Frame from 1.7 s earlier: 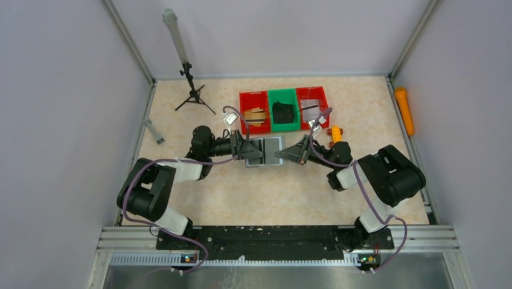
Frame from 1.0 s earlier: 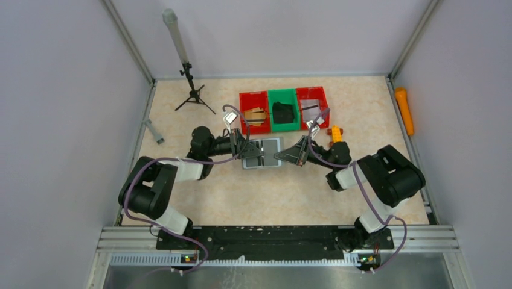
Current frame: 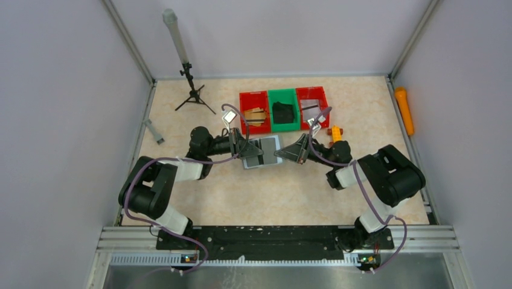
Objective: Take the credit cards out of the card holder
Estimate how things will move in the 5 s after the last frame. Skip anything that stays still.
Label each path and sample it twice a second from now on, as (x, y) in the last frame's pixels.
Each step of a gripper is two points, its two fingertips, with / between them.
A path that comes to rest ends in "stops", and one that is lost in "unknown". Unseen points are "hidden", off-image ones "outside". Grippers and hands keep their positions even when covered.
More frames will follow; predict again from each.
grey card holder: (262, 152) (265, 151) (267, 149) (272, 154) (273, 158) stops
black credit card: (269, 151) (266, 150) (259, 149) (255, 146) (254, 147) (258, 150) (264, 153) (268, 155) (275, 149) (298, 133) (310, 113)
black credit card: (253, 153) (255, 152) (257, 151) (263, 156) (265, 158) stops
robot's left gripper: (263, 151)/(263, 151) (262, 151)/(262, 151) (258, 150)/(258, 150) (251, 146)/(251, 146) (250, 148)/(250, 148) (253, 150)/(253, 150) (264, 155)/(264, 155) (264, 155)/(264, 155) (259, 154)/(262, 153) (244, 154)/(252, 153) (242, 158)/(251, 157)
robot's right gripper: (275, 152)/(275, 152) (278, 151)/(278, 151) (279, 150)/(279, 150) (282, 154)/(283, 154) (284, 156)/(288, 160) (290, 141)/(298, 143) (276, 153)/(278, 152) (274, 156)/(274, 156) (279, 151)/(279, 151) (302, 134)/(302, 134) (316, 112)/(316, 112)

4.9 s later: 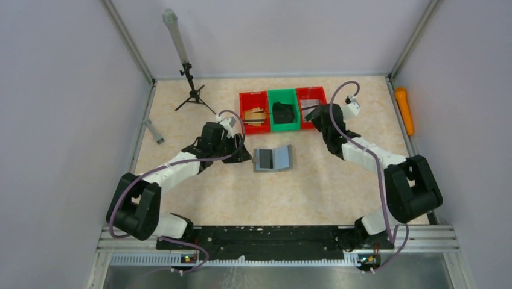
black credit card: (312, 115) (294, 101) (282, 100) (280, 113) stops
robot's right gripper: (316, 113)/(316, 113) (293, 94)/(293, 94) (283, 98)/(283, 98) (285, 100)/(285, 100) (284, 105)/(284, 104) (285, 106)/(287, 100) (268, 114)/(288, 100) (280, 152)/(301, 145) (277, 154)/(295, 154) (276, 157)/(283, 158) (281, 157)/(281, 157)

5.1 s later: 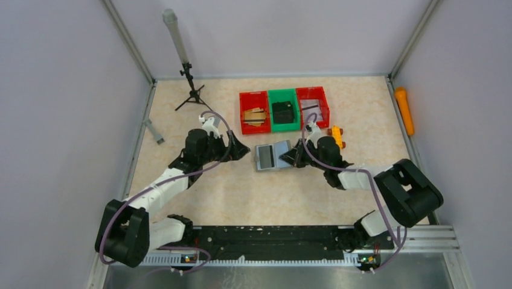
grey card holder: (274, 156) (274, 149) (270, 152) (268, 156) (264, 156) (267, 156) stops
robot's left gripper: (233, 151)/(249, 149) (244, 149)/(256, 151) (253, 152)/(259, 154) (256, 154)/(256, 154) (252, 154)/(253, 154) (256, 153)/(257, 153) (258, 153)/(258, 154) (257, 155)/(257, 155) (258, 154)/(259, 155) (260, 153)/(261, 153) (264, 156)/(265, 158)
robot's right gripper: (281, 156)/(281, 156) (283, 148)/(283, 148) (279, 152)/(279, 152) (279, 152)/(282, 150) (282, 150)/(287, 147) (265, 162)/(268, 159) (267, 158)/(269, 155) (267, 160)/(268, 157) stops

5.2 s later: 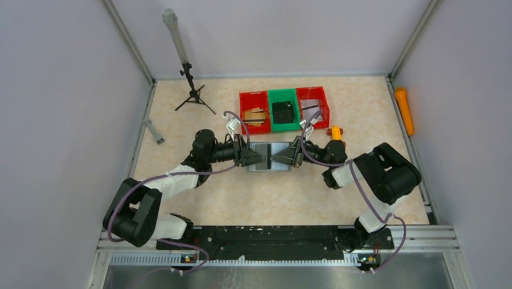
grey card holder: (268, 156) (266, 154) (267, 154) (266, 153) (260, 150) (253, 151) stops
black credit card: (263, 156) (265, 154) (267, 154) (270, 154) (278, 148) (288, 140) (290, 116) (284, 112) (281, 113) (281, 113) hidden
robot's left gripper: (264, 157)/(266, 159) (262, 155)/(263, 155) (263, 154)/(263, 155) (263, 156)/(264, 156) (255, 151)/(256, 151) (247, 152)/(248, 152) stops
robot's right gripper: (271, 157)/(271, 157) (273, 154)/(273, 154) (273, 154)/(274, 152) (273, 155)/(273, 155) (282, 151)/(282, 151) (293, 141)/(293, 141) (293, 117)/(293, 117) (289, 107)/(289, 107) (285, 105)/(285, 105) (282, 105)/(282, 105) (281, 105)/(282, 102)

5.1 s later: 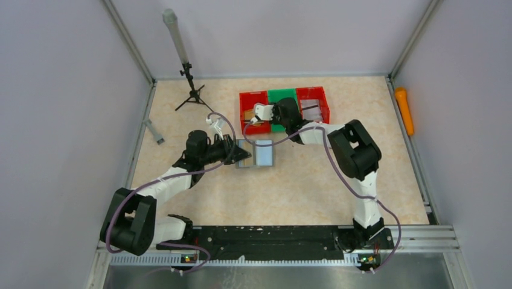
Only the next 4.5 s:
grey card holder: (255, 153) (256, 154) (257, 155) (259, 159) (261, 163) (264, 163) stops
robot's right gripper: (280, 106)/(281, 102) (283, 100)/(287, 94) (268, 115)/(287, 105) (267, 157)/(282, 150) (257, 161)/(270, 155) (261, 163)/(266, 162) (264, 161)/(268, 161) (270, 159)/(270, 158) (272, 157)/(272, 157) (280, 153)/(289, 152)

